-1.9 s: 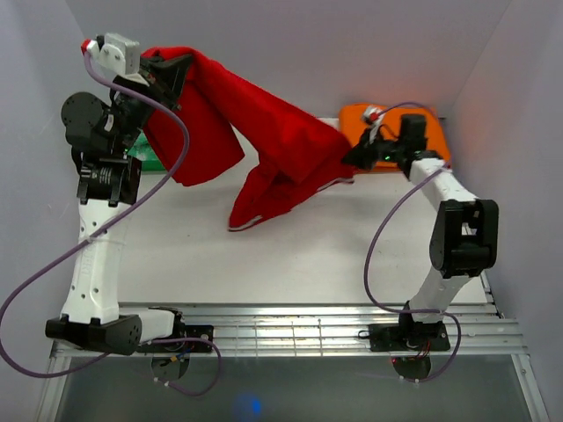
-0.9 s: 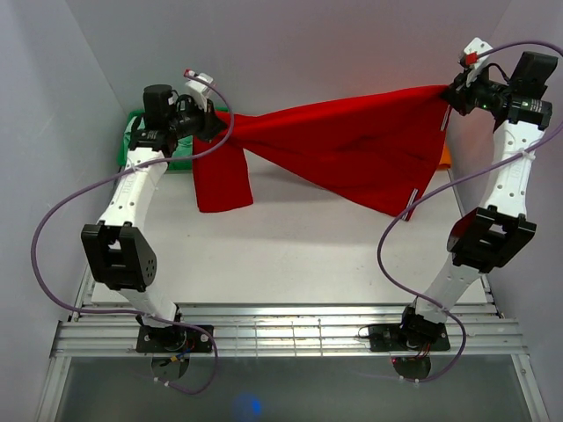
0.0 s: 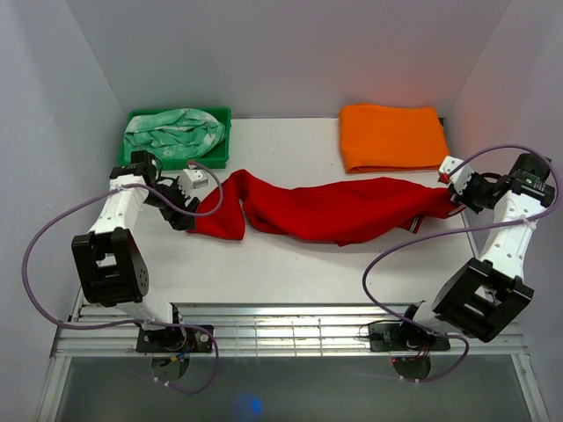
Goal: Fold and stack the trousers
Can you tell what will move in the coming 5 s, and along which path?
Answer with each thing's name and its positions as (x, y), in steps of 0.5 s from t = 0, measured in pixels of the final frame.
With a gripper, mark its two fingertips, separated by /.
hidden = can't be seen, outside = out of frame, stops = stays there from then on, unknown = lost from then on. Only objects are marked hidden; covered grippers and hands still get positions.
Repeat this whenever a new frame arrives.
red trousers: (325, 209) (325, 209) (328, 209) (333, 208) (325, 221) (320, 229) (320, 229) (320, 232) (318, 242) stops
robot's left gripper: (187, 213)/(195, 227) (196, 207)/(204, 217) (189, 187)/(189, 187) (149, 147)/(149, 147) (148, 240)/(155, 252) (120, 204)/(136, 219) (134, 236)/(149, 243) (132, 253)/(133, 254) (103, 250)/(120, 262) (147, 248)/(160, 260) (167, 254)/(173, 259)
robot's right gripper: (452, 194)/(452, 194) (459, 198)/(459, 198) (480, 172)/(480, 172) (494, 165)/(494, 165) (429, 287)/(437, 274) (469, 247)/(485, 224) (445, 265)/(454, 244) (442, 280)/(449, 263) (448, 286)/(452, 267) (452, 253)/(460, 234) (450, 236)/(460, 217)

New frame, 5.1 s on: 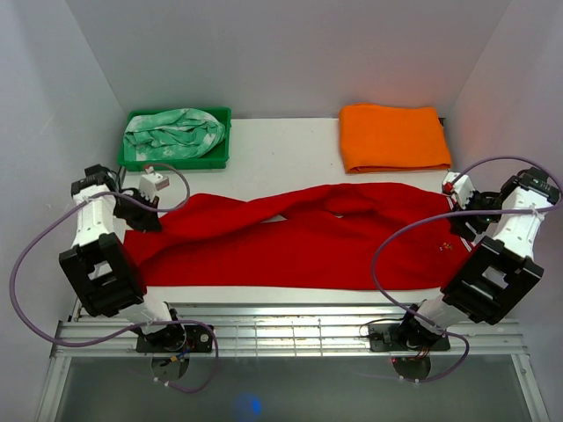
red trousers: (312, 242) (308, 239) (305, 240) (304, 245) (302, 256) (304, 266) (304, 266) (308, 258) (306, 265) stops
robot's left gripper: (161, 228)/(161, 228) (150, 178)/(150, 178) (155, 197)/(155, 197) (153, 206)/(153, 206) (153, 216)/(153, 216) (153, 218)/(153, 218) (152, 215)/(152, 215) (152, 209)/(152, 209) (158, 223)/(158, 223) (167, 262)/(167, 262) (167, 261)/(167, 261)
robot's right gripper: (450, 231)/(460, 214) (455, 210)/(467, 193) (438, 197)/(453, 185) (420, 208)/(434, 207) (435, 243)/(439, 241) (444, 188)/(463, 180) (395, 227)/(409, 223) (410, 213)/(411, 213) (419, 251)/(429, 236) (434, 206)/(448, 186) (385, 231)/(391, 224)

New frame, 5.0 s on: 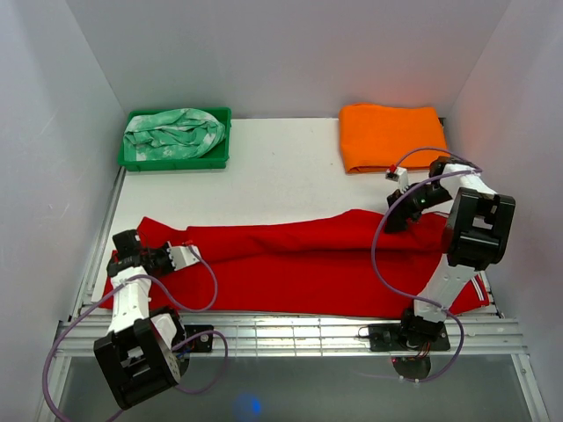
red trousers: (303, 268) (312, 251) (310, 253) (309, 250) (304, 249) (296, 249) (296, 249) (296, 247) (296, 240) stops
robot's left gripper: (167, 261)/(167, 261) (160, 219)/(160, 219) (177, 210)/(183, 216) (149, 197)/(162, 202) (155, 209)/(156, 209) (131, 200)/(144, 203) (153, 227)/(161, 230) (150, 264)/(157, 266) (151, 240)/(159, 241) (166, 228)/(174, 231) (158, 206)/(169, 208)
robot's right gripper: (384, 231)/(392, 222) (415, 198)/(415, 198) (415, 213)/(415, 213) (419, 210)/(427, 205) (424, 200)/(448, 187) (401, 249)/(410, 241) (412, 245)/(421, 238) (398, 230)/(407, 224) (408, 229)/(420, 222) (417, 227)/(434, 214) (425, 260)/(434, 251)

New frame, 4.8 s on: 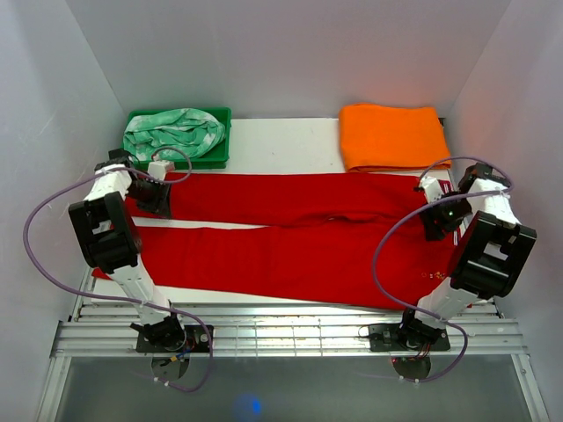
robot's left gripper: (162, 214)/(172, 217) (142, 170)/(154, 173) (152, 195)/(159, 196) (148, 206)/(154, 207) (132, 196)/(144, 199) (132, 184)/(149, 189) (137, 189)/(152, 194) (134, 179)/(142, 194) (141, 189)/(143, 195) (138, 192)/(138, 192) (108, 172)/(108, 172)
robot's right gripper: (426, 240)/(436, 230) (431, 251)/(441, 241) (430, 203)/(441, 194) (414, 216)/(422, 210) (422, 194)/(436, 182) (432, 191)/(442, 173) (431, 195)/(435, 180) (431, 191)/(431, 191) (431, 191)/(431, 191) (440, 177)/(440, 177) (458, 175)/(458, 175)

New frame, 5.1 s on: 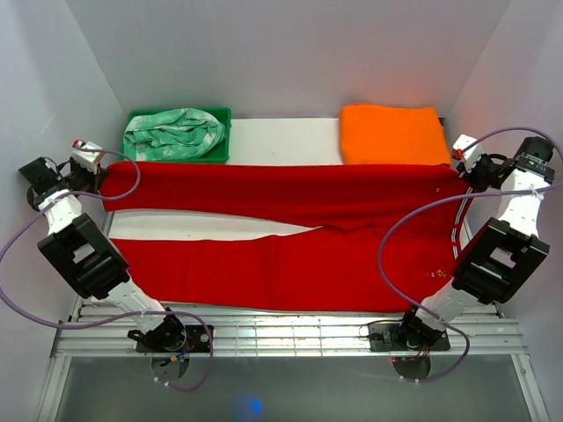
red trousers: (297, 238) (304, 228) (307, 218) (295, 241) (296, 246) (296, 251) (296, 251) (297, 250) (300, 246) (305, 227) (304, 227)
robot's left gripper: (107, 172)/(107, 172) (115, 133)/(115, 133) (106, 142)/(106, 142) (97, 195)/(97, 195) (92, 226)/(92, 226) (102, 269)/(114, 277) (96, 238)/(117, 258) (134, 232)/(151, 244) (173, 242)/(174, 242) (160, 191)/(175, 199) (110, 188)/(126, 202)
robot's right gripper: (459, 175)/(459, 175) (457, 164)/(457, 164) (457, 168)/(457, 168) (448, 209)/(448, 209) (445, 242)/(445, 242) (444, 267)/(453, 250) (439, 230)/(450, 204) (402, 249)/(409, 231) (411, 245)/(421, 230) (417, 230)/(431, 215) (378, 241)/(383, 221)

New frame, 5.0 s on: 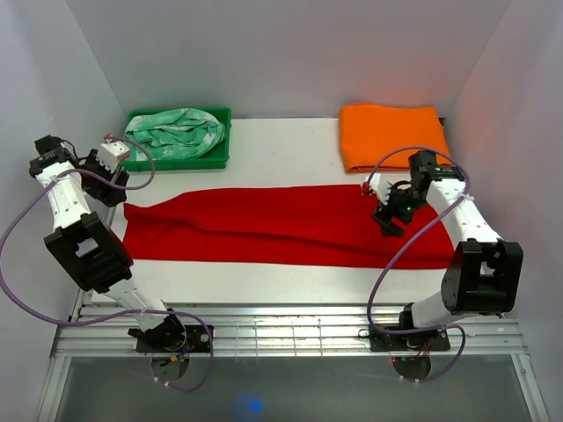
red trousers: (304, 227) (304, 227) (304, 227) (304, 227) (305, 227) (299, 215) (295, 221) (296, 224) (294, 225) (292, 231) (292, 236)
robot's left gripper: (109, 183)/(127, 197) (118, 196)/(129, 214) (124, 194)/(130, 215) (138, 196)/(141, 216) (141, 212)/(141, 212) (128, 140)/(128, 140) (121, 194)/(121, 194) (130, 238)/(130, 238) (108, 189)/(108, 189) (115, 240)/(115, 240) (100, 239)/(117, 254)
robot's right gripper: (382, 234)/(388, 214) (369, 260)/(371, 241) (372, 246)/(372, 246) (372, 243)/(372, 243) (376, 234)/(376, 234) (376, 188)/(376, 188) (373, 224)/(373, 224) (375, 234)/(375, 234) (364, 221)/(364, 221) (359, 260)/(359, 260) (363, 273)/(363, 256)

